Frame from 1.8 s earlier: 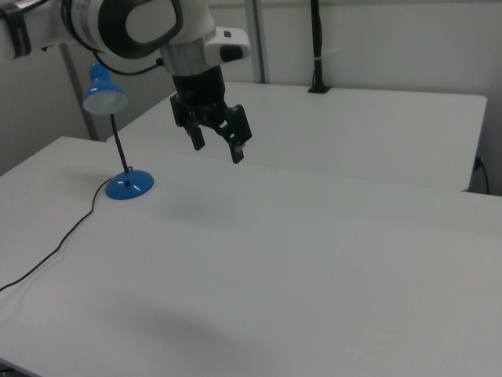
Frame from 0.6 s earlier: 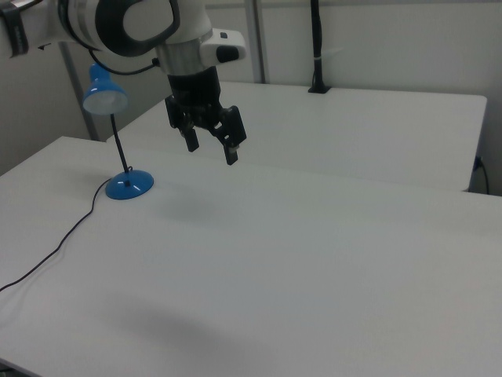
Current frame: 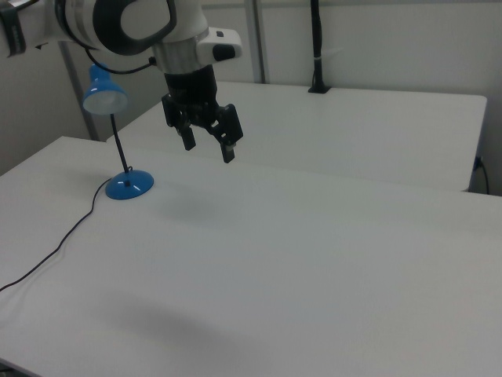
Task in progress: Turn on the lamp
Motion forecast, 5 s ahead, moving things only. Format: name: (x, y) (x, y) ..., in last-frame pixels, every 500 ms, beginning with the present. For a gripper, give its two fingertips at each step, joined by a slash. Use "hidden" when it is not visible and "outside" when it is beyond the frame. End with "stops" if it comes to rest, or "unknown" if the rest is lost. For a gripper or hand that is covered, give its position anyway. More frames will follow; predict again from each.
gripper: (229, 160)/(193, 149) (229, 161)/(194, 150) (227, 161)/(192, 151) (215, 163)/(180, 155) (227, 158)/(191, 150) (224, 157)/(189, 149) (200, 159)/(177, 154) (151, 153)/(151, 152) (137, 157)/(137, 157) (123, 159)/(123, 159) (127, 173)/(126, 173)

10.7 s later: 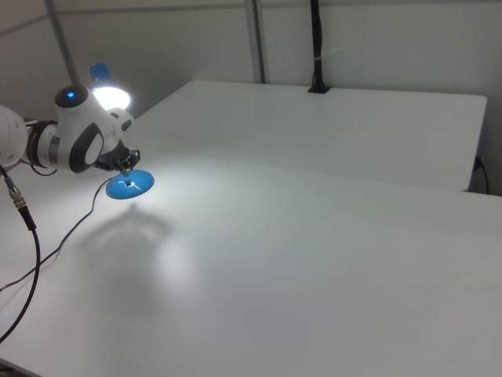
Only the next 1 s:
gripper: (127, 174)/(126, 174) (141, 186)/(138, 186) (164, 197)/(149, 194)

